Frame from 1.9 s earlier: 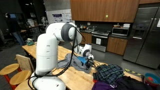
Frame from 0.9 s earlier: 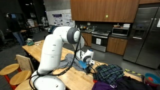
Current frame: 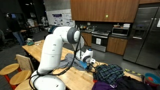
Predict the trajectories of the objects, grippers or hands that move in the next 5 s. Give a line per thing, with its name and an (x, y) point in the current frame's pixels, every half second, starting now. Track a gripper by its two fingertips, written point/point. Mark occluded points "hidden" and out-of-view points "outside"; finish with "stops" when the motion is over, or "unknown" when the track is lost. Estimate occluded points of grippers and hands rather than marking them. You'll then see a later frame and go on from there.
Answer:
grey shirt: (73, 63) (73, 63) (73, 64) (73, 64) (72, 65) (73, 65) (73, 65) (73, 66) (74, 67) (75, 69) (76, 71)
gripper: (88, 72)/(86, 70) (87, 71)/(87, 70) (86, 73)/(86, 72) (86, 74)/(86, 73) (85, 73)/(84, 72) (85, 72)/(84, 71) (85, 72)/(84, 71) (85, 73)/(84, 71) (83, 73)/(82, 72) (83, 73)/(82, 71) (85, 73)/(81, 68)

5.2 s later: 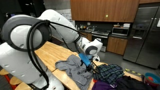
gripper: (86, 72)/(81, 66) (88, 68)/(84, 64) (88, 64)/(82, 61) (85, 57)/(79, 56) (83, 54)/(78, 54) (84, 55)/(78, 54) (84, 55)/(78, 54) (81, 54)/(75, 55) (74, 54)/(69, 55) (73, 54)/(68, 55) (72, 53)/(67, 55)

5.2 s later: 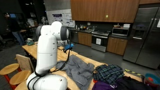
gripper: (71, 51)/(67, 54) (69, 51)/(65, 53) (69, 52)/(65, 55) (71, 53)/(68, 56) (73, 54)/(69, 56) (71, 54)/(67, 56) (70, 56)/(66, 58) (70, 57)/(66, 59) stops

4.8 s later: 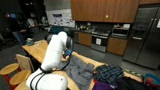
gripper: (69, 57)/(66, 59) (70, 57)/(67, 59) (71, 57)/(68, 58) (71, 57)/(68, 59) (70, 58)/(67, 59) (70, 58)/(67, 59) (70, 59)/(67, 60) (69, 59)/(69, 59) (69, 57)/(69, 58) (68, 53)/(67, 53) (65, 49)/(65, 49)

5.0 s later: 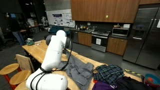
gripper: (65, 49)/(65, 49) (64, 47)/(63, 48) (66, 47)/(63, 48) (64, 51)/(60, 53) (63, 54)/(59, 55) (62, 55)/(60, 57) (61, 57)/(59, 59) (61, 56)/(59, 58) (61, 55)/(59, 58) stops

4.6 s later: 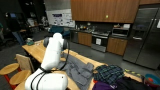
gripper: (61, 55)/(59, 58) (61, 54)/(59, 57) (61, 53)/(59, 56) (61, 53)/(60, 56) (61, 53)/(60, 56) (62, 54)/(60, 57) (62, 54)/(60, 57) (61, 53)/(59, 56) (60, 53)/(58, 57) (58, 56)/(55, 60) (58, 59)/(54, 62)

